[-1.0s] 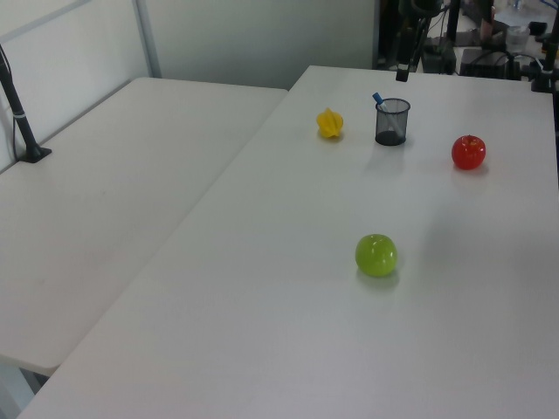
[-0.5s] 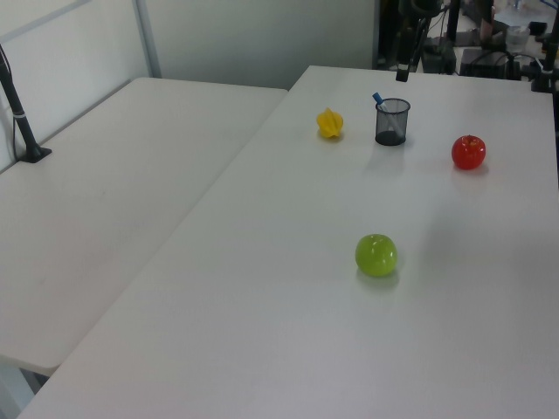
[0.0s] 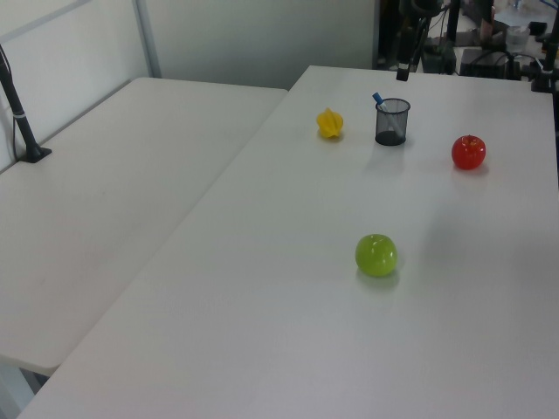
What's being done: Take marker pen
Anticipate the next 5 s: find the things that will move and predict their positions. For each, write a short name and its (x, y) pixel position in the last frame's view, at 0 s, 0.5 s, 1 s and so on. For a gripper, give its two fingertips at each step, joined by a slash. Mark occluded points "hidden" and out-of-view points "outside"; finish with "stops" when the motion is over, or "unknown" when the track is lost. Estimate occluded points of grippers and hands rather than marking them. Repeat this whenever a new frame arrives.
blue and white marker pen: (389, 117) (389, 117) (389, 117) (389, 117) (389, 117) (389, 117) (389, 117) (386, 99) (389, 50) (380, 78) (364, 140)
gripper: (411, 64)/(401, 78) (415, 42)/(399, 54) (409, 44)/(390, 58) (394, 67)/(379, 80) (381, 81)/(369, 92) (377, 91)/(368, 100) (375, 98)/(372, 101) (374, 79)/(371, 83) (378, 20)/(375, 22) (361, 56)/(358, 58) (341, 121)/(338, 123)

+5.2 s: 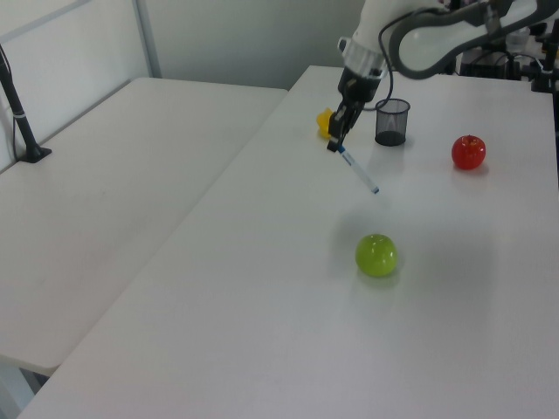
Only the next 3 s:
blue and white marker pen: (356, 168) (353, 201) (350, 221) (351, 225) (353, 221) (350, 224) (354, 219)
gripper: (335, 146)/(332, 148) (326, 191)/(324, 194) (325, 205)/(321, 211) (329, 194)/(317, 212) (344, 149)/(331, 166) (418, 75)/(405, 89) (432, 55)/(418, 68)

